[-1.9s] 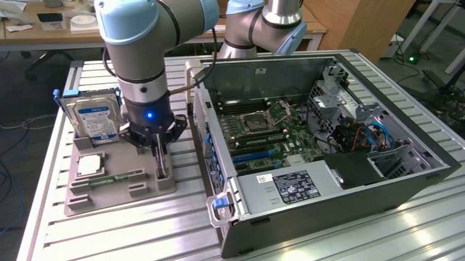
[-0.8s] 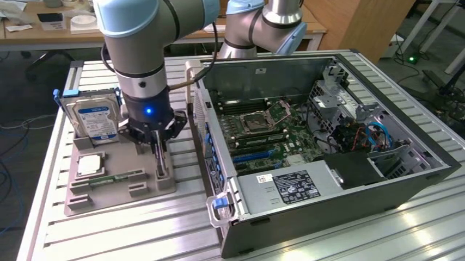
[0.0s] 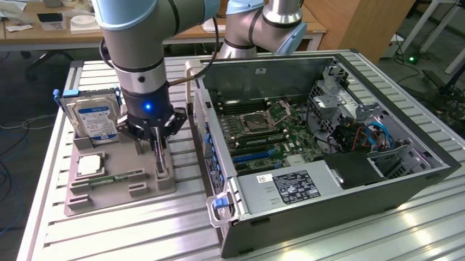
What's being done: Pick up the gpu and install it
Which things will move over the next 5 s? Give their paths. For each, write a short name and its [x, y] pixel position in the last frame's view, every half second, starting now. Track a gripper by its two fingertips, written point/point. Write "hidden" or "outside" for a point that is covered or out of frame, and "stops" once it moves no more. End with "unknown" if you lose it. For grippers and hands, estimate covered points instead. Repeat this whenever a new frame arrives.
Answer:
graphics card: [158, 146] [158, 144] [157, 142] [157, 141] [157, 140] [156, 137] [156, 134] [155, 132] [155, 131] [155, 129] [154, 126]
gripper: [163, 146]/[154, 147] [163, 144]/[154, 146] [162, 142]/[154, 144] [162, 141]/[153, 142] [162, 139]/[153, 140] [162, 136]/[153, 137] [161, 133]/[152, 135] [161, 131]/[152, 132] [161, 129]/[151, 131] [160, 128]/[151, 129] [160, 124]/[150, 126]

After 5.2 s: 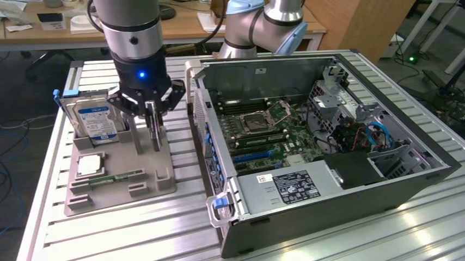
graphics card: [153, 125] [153, 124] [153, 123] [153, 121] [152, 118] [152, 115] [151, 112] [151, 110] [151, 108] [150, 106] [150, 103]
gripper: [160, 123]/[150, 124] [159, 121]/[150, 122] [159, 123]/[150, 124] [159, 122]/[150, 123] [159, 119]/[149, 120] [158, 115]/[148, 116] [158, 112]/[148, 113] [158, 110]/[147, 112] [157, 108]/[147, 110] [157, 106]/[147, 108] [157, 104]/[146, 105]

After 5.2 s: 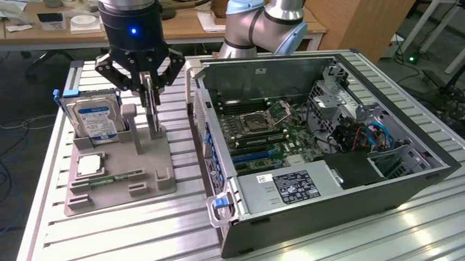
graphics card: [150, 102] [149, 99] [149, 96] [148, 92] [147, 87] [146, 82] [146, 79] [145, 77] [146, 77] [150, 76] [154, 76]
gripper: [156, 103]/[146, 104] [156, 100]/[145, 101] [156, 98]/[145, 99] [155, 94]/[144, 95] [154, 90]/[143, 91] [154, 85]/[142, 87] [153, 82]/[142, 83] [153, 81]/[142, 82] [153, 81]/[142, 82] [157, 81]/[146, 82] [161, 80]/[149, 82]

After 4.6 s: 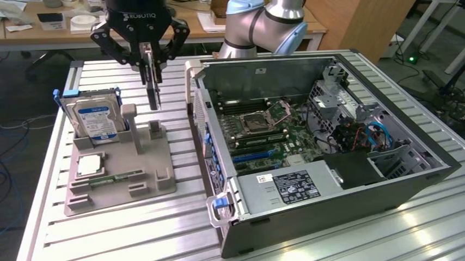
graphics card: [151, 76] [154, 76] [157, 75] [160, 75] [163, 75] [166, 75] [168, 75] [171, 74] [174, 74] [178, 74] [181, 74]
gripper: [158, 81]/[146, 82] [161, 80]/[150, 81] [164, 80]/[152, 81] [166, 80]/[155, 81] [169, 80]/[157, 81] [171, 80]/[160, 81] [174, 79]/[162, 80] [176, 79]/[165, 80] [179, 79]/[168, 80] [182, 79]/[171, 80] [185, 78]/[174, 80]

